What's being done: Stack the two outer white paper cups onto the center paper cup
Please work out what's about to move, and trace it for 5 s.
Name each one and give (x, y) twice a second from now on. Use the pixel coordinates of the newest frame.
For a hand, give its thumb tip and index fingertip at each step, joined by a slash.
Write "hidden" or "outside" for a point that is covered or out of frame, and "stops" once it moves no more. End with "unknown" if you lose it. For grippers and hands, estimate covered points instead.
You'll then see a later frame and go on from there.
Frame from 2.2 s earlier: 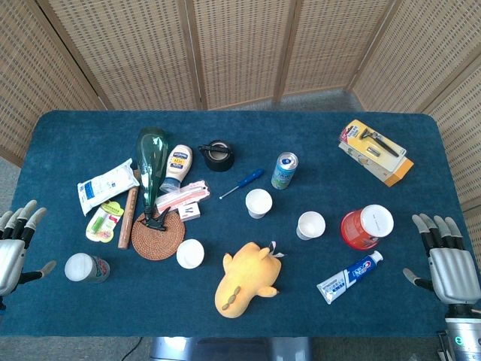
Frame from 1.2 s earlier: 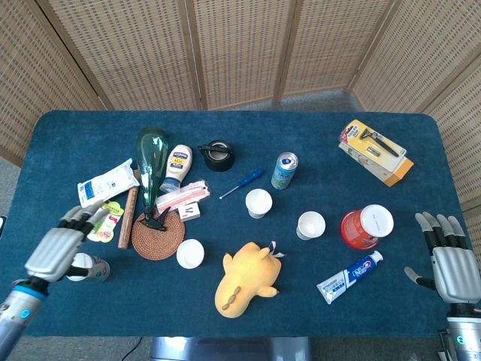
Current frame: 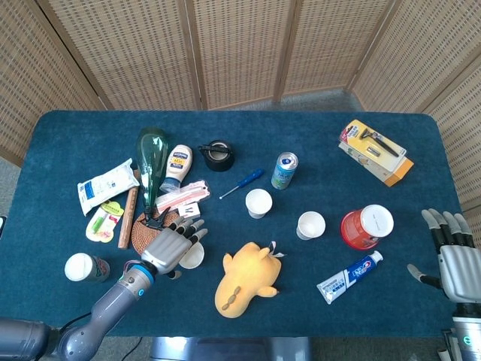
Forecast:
white paper cup: (190, 254) (190, 254) (192, 253) (193, 251) (201, 238) (223, 209) (249, 199) (256, 199) (258, 200) stops
left robot hand: (180, 274)/(206, 231) (185, 272)/(209, 234) (189, 268)/(206, 236) (189, 266)/(205, 235) (197, 253)/(212, 221) (219, 224)/(232, 190) (245, 215)/(258, 180) (253, 215)/(265, 180) (255, 216)/(267, 181) (257, 218)/(269, 178) (233, 221)/(248, 172)

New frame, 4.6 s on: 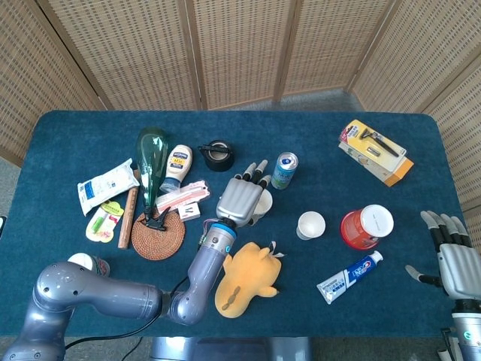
white paper cup: (310, 226) (310, 226) (310, 226) (310, 226) (310, 226) (310, 226) (310, 226) (310, 226) (310, 226) (310, 227) (303, 217)
left robot hand: (257, 219)/(270, 177) (226, 222)/(243, 171) (161, 222)/(173, 163) (102, 242)/(104, 179) (75, 267)/(71, 205) (62, 280)/(56, 220) (62, 281)/(56, 222) (58, 279)/(52, 220) stops
right robot hand: (407, 266)/(422, 212) (407, 266)/(421, 212) (391, 266)/(399, 211) (362, 263)/(359, 208) (335, 260)/(324, 207) (315, 256)/(301, 206) (310, 249)/(297, 202) (308, 246)/(295, 199) (306, 244)/(298, 207) (306, 242)/(300, 213) (300, 231)/(293, 203)

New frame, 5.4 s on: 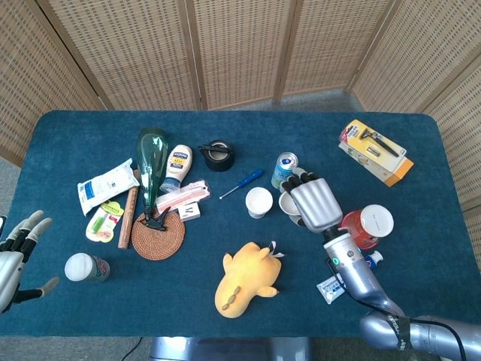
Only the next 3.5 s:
white paper cup: (292, 204) (262, 203) (254, 196) (261, 198) stops
left robot hand: (58, 278)/(51, 220) (59, 280)/(53, 220) (57, 278)/(50, 219) (57, 277)/(49, 218) (57, 277)/(50, 219) (54, 276)/(45, 217) (47, 277)/(38, 218) (40, 280)/(29, 222)
right robot hand: (292, 217)/(282, 187) (262, 218)/(250, 187) (256, 210)/(243, 180) (263, 211)/(250, 180) (266, 215)/(247, 172) (285, 213)/(269, 165) (346, 229)/(345, 179) (392, 254)/(398, 204)

